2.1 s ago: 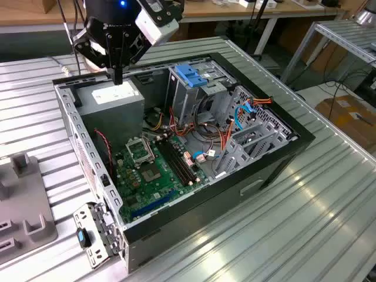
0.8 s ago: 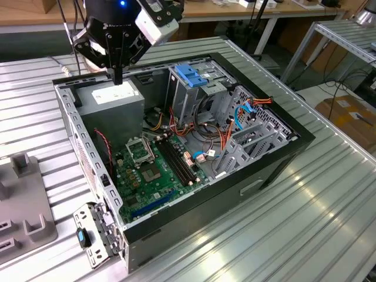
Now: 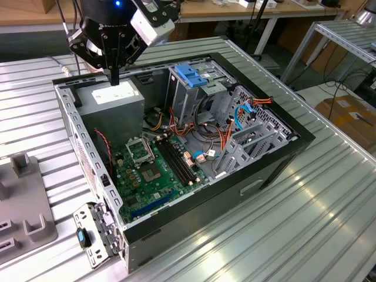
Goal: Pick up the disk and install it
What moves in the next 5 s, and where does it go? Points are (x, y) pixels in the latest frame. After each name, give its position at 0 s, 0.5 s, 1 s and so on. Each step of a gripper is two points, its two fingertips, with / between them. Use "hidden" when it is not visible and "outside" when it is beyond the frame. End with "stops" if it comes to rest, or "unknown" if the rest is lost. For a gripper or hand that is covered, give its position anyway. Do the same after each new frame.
gripper: (117, 85)/(117, 85) (117, 85)/(117, 85) (117, 85)/(117, 85) (116, 85)/(116, 85) (114, 86)/(113, 86) (113, 86)/(113, 86) (113, 86)/(113, 86) (110, 86)/(110, 86) stops

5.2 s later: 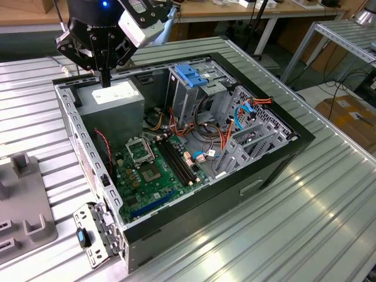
gripper: (108, 87)/(108, 87) (106, 87)/(106, 87) (105, 88)/(104, 88) (104, 88)/(104, 88) (104, 88)/(103, 88) (103, 88)/(103, 88) (102, 88)/(101, 88) (100, 89)/(99, 89) (98, 89)/(97, 89) (95, 90)/(95, 90) (94, 90)/(93, 90)

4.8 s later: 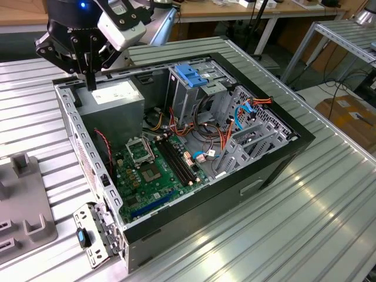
gripper: (94, 90)/(94, 90) (92, 91)/(92, 91) (90, 91)/(90, 91) (88, 92)/(87, 92) (85, 93)/(85, 93) (82, 94)/(81, 94) (81, 94)/(80, 94) (80, 94)/(80, 94) (78, 95)/(78, 95) stops

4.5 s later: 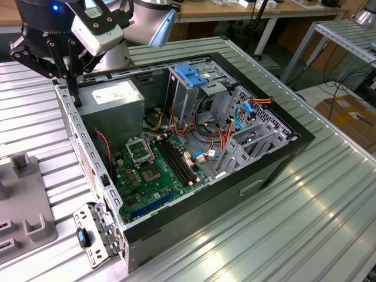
gripper: (77, 95)/(77, 95) (76, 95)/(76, 95) (75, 96)/(75, 96) (73, 96)/(73, 96) (73, 96)/(73, 96) (73, 96)/(73, 96) (71, 96)/(71, 97) (67, 97)/(67, 98) stops

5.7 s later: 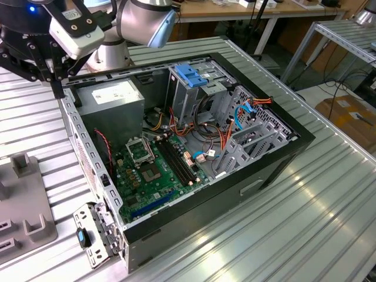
gripper: (63, 98)/(63, 99) (61, 99)/(61, 99) (61, 99)/(61, 99) (61, 99)/(60, 99) (59, 100)/(58, 100) (53, 101)/(52, 101) (49, 102)/(49, 102) (49, 102)/(48, 102) stops

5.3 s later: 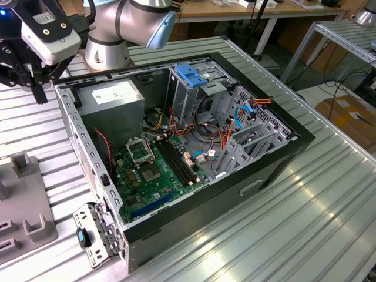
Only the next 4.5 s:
gripper: (46, 104)/(46, 104) (44, 104)/(44, 104) (43, 104)/(42, 105) (40, 105)/(40, 105) (34, 107)/(34, 107) (26, 109)/(25, 109) (18, 111)/(17, 112) (11, 113)/(10, 113) (2, 116)/(1, 116) outside

